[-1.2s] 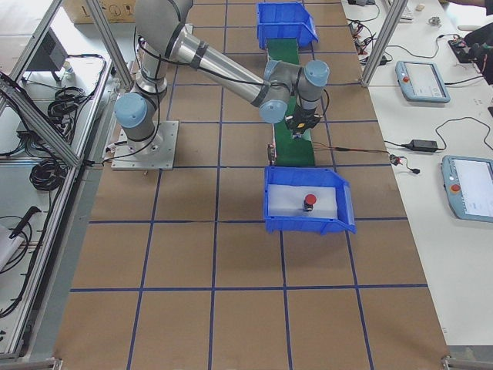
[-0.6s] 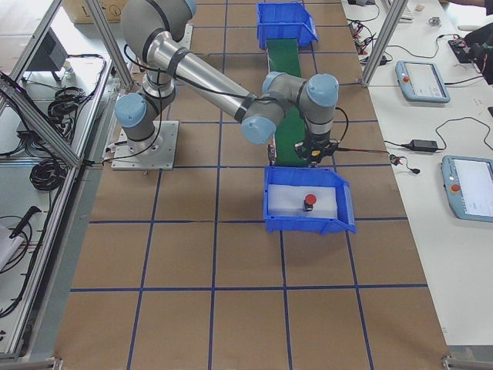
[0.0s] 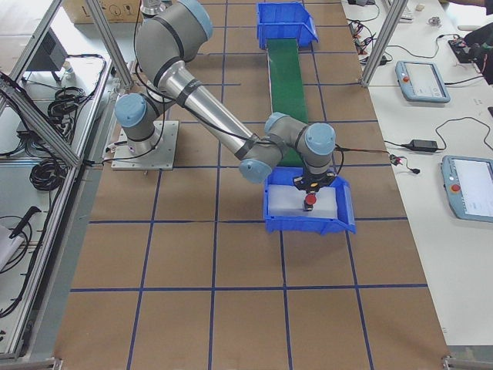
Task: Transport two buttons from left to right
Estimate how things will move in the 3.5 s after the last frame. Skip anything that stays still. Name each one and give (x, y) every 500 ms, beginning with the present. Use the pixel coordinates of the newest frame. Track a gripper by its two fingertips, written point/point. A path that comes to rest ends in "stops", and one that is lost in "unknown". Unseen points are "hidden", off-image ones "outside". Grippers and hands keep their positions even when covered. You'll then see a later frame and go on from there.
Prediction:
robot gripper: (308, 190)/(317, 190) (299, 174)/(315, 175) (290, 158)/(313, 160) (282, 141)/(311, 146) (277, 88)/(305, 95) (277, 65)/(300, 75) (280, 54)/(295, 66) (283, 46)/(291, 61)

